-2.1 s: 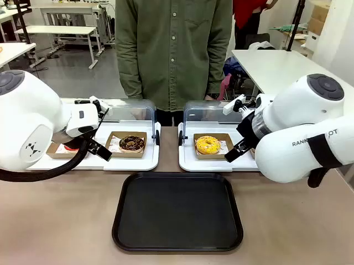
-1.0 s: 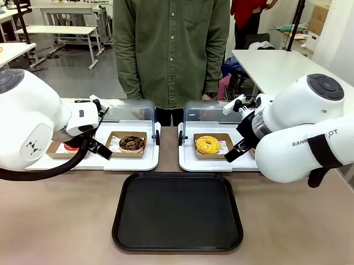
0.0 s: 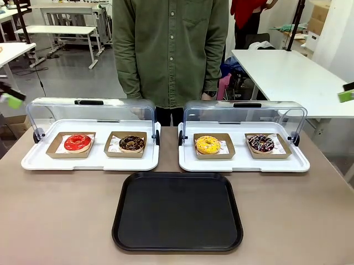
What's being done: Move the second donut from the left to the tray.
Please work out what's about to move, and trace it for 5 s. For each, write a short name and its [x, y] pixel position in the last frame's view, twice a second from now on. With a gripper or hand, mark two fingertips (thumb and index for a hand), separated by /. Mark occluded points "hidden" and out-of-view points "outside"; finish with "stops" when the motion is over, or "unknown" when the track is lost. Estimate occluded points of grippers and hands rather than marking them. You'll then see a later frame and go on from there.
robot's left gripper: [25, 106]/[29, 99] outside stops
robot's right gripper: [345, 90]/[339, 97] outside outside outside stops

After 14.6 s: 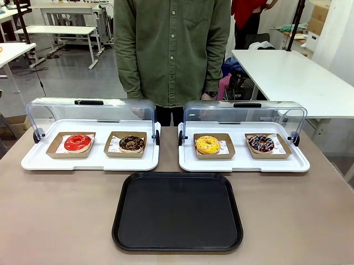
hand on the left: [143, 114]/[141, 119] [143, 114]/[141, 119] [143, 114]/[141, 119] [143, 114]/[140, 118] [143, 113]/[140, 118] [143, 113]/[140, 118] [144, 96]/[143, 106] [139, 86]/[139, 100] [133, 88]/[130, 104] stops
hand on the right: [200, 114]/[202, 120] [200, 114]/[202, 120] [200, 114]/[202, 120] [199, 114]/[202, 120] [199, 114]/[202, 120] [199, 114]/[202, 120] [199, 114]/[202, 120] [196, 114]/[199, 119] [193, 112]/[196, 118] [189, 107]/[192, 113] [194, 110]/[197, 116]

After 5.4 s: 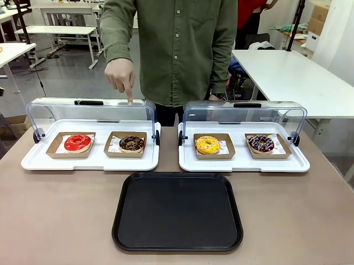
robot's left gripper: outside/[1, 92] [35, 113]/[44, 94] [88, 147]/[94, 126] [106, 154]/[112, 134] [111, 149]/[116, 130] [112, 151]/[117, 133] [110, 154]/[115, 136] [109, 157]/[115, 139] [108, 158]/[113, 141] [109, 159]/[115, 142] [112, 155]/[114, 151]

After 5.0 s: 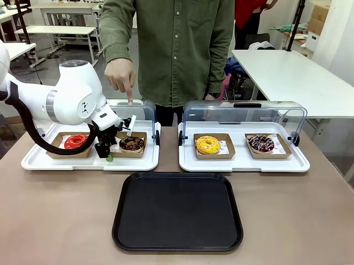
chocolate sprinkle donut in cardboard box: [126, 144] [128, 143] [130, 142] [129, 141] [127, 137] [125, 134] [123, 144] [138, 156] [160, 174] [166, 191] [170, 199]
hand on the left: [133, 87]/[131, 104] [133, 87]/[131, 104] [140, 91]/[137, 102] [150, 99]/[145, 102] [149, 105]/[145, 109] [147, 111]/[144, 116] stops
robot's left gripper: [112, 155]/[114, 151] [114, 153]/[114, 152] [113, 153]/[114, 153] [113, 153]/[114, 152] [114, 150]/[114, 150] [109, 146]/[110, 145] [107, 160]/[107, 159] [120, 173]/[120, 173] [142, 193]/[142, 193] [151, 213]/[151, 212] [154, 221]/[154, 221]

